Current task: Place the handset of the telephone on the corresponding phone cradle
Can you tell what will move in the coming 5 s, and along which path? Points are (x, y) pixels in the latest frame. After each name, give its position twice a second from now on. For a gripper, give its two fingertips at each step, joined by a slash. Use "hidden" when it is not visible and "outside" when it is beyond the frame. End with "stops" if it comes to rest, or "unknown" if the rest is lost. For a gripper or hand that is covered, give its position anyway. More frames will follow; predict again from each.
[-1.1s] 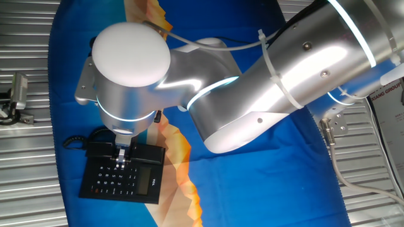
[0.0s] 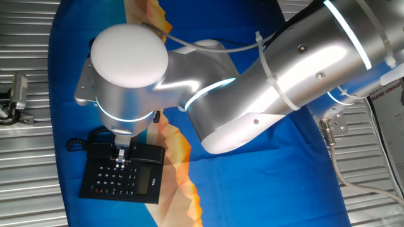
gripper: (123, 157)/(126, 142) (123, 157)/(126, 142) (124, 155)/(127, 141) (124, 155)/(127, 140) (124, 155)/(127, 140) (125, 155)/(127, 140) (124, 156)/(127, 139) (124, 159)/(128, 135) (124, 160)/(129, 133) (126, 157)/(130, 128) (132, 154)/(133, 129)

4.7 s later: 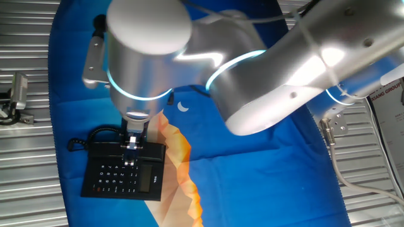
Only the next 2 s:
gripper: (130, 155)/(133, 126) (133, 153)/(131, 131) (133, 151)/(129, 134) (129, 143)/(129, 141) (123, 141)/(123, 141)

